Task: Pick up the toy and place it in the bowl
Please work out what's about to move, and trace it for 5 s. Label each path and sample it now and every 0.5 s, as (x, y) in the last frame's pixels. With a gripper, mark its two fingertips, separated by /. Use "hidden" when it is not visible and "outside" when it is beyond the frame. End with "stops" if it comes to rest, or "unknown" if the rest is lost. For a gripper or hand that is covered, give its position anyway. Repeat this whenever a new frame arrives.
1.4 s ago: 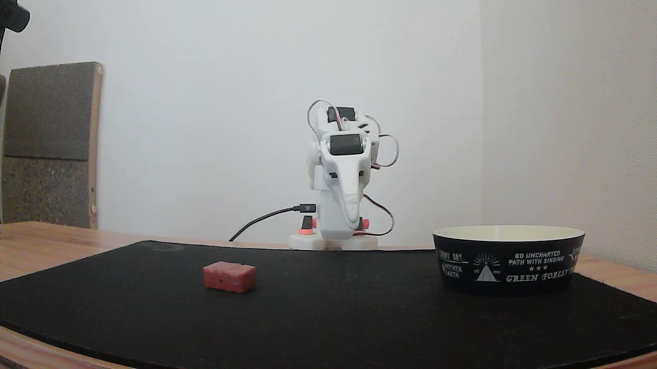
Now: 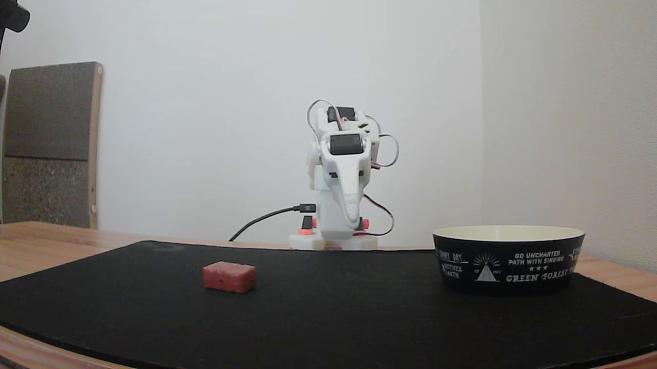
red toy block: (229, 277) (229, 277) (229, 277) (229, 277) (229, 277) (235, 275) (253, 248) (435, 196) (495, 217) hidden hidden
white robot gripper: (352, 222)/(353, 229) (345, 188)/(352, 228) (306, 159)/(325, 214) (225, 195)/(269, 224) (180, 265)/(239, 268) (212, 281)/(247, 273) (241, 258)/(266, 250) (444, 201)/(432, 200) (510, 221)/(486, 221) (494, 87)/(470, 147) (347, 161)/(349, 168)

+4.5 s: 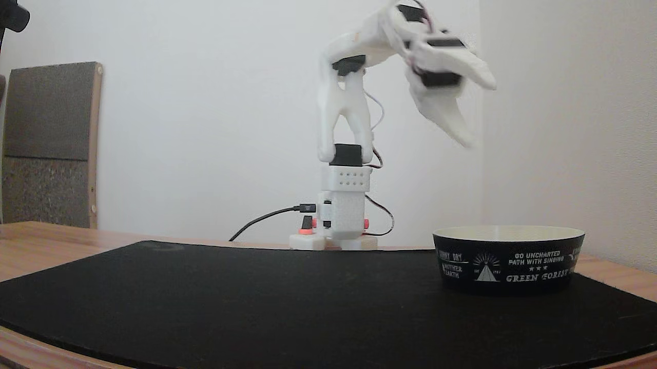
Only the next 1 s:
white robot gripper: (494, 87)/(470, 147) (347, 161)/(349, 168) (349, 202)/(351, 210)

